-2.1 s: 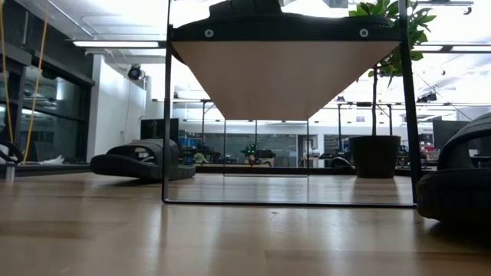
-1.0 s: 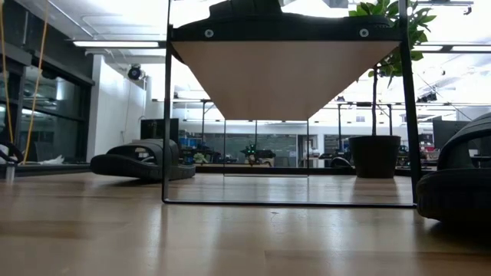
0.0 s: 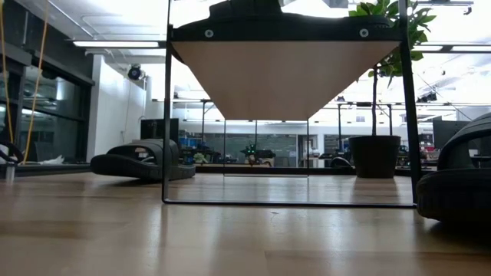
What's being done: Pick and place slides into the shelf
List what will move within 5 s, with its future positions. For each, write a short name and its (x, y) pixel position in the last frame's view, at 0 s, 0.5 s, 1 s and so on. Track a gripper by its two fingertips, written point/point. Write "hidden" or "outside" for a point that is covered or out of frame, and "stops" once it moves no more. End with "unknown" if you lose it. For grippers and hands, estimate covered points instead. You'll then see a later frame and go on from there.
black slide sandal: hidden hidden hidden hidden hidden hidden (177, 5) (197, 4) (208, 9) (240, 11) (265, 16)

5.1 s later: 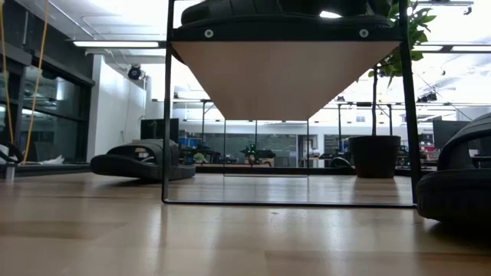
black slide sandal: (270, 17) (290, 31) (285, 44) hidden hidden hidden hidden (274, 67) hidden (279, 71) (279, 71)
right gripper: (295, 12)/(301, 6) (311, 27)/(316, 21) (311, 41)/(316, 36) (313, 51)/(318, 46) (316, 58)/(321, 54) (319, 61)/(326, 55) (320, 63)/(336, 55) (327, 68)/(350, 60) (342, 75)/(364, 72) (354, 73)/(375, 71) (368, 57)/(387, 52)

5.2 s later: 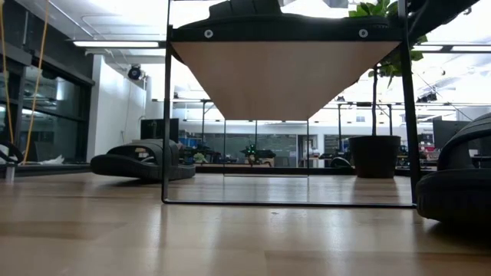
black slide sandal: (466, 175) (466, 175) (466, 175) (466, 175) (466, 175) (466, 175) (466, 175) (466, 175) (465, 174) (463, 173) (463, 163)
right gripper: (379, 51)/(399, 48) (402, 41)/(427, 52) (424, 41)/(458, 67) (442, 53)/(475, 92) (463, 93)/(489, 126) (469, 127)/(489, 146) (466, 127)/(489, 146) (469, 137)/(489, 151) (476, 151)/(489, 157) (477, 152)/(489, 155) (473, 144)/(486, 148)

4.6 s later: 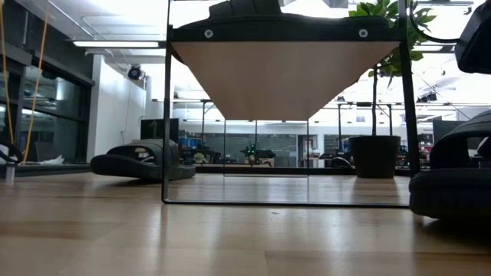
black slide sandal: (463, 171) (463, 161) (457, 147) (446, 105) (451, 46) (463, 23) hidden hidden hidden hidden hidden
right gripper: (477, 151)/(489, 154) (471, 142)/(485, 146) (470, 125)/(484, 130) (472, 109)/(486, 113) outside outside outside outside outside outside outside

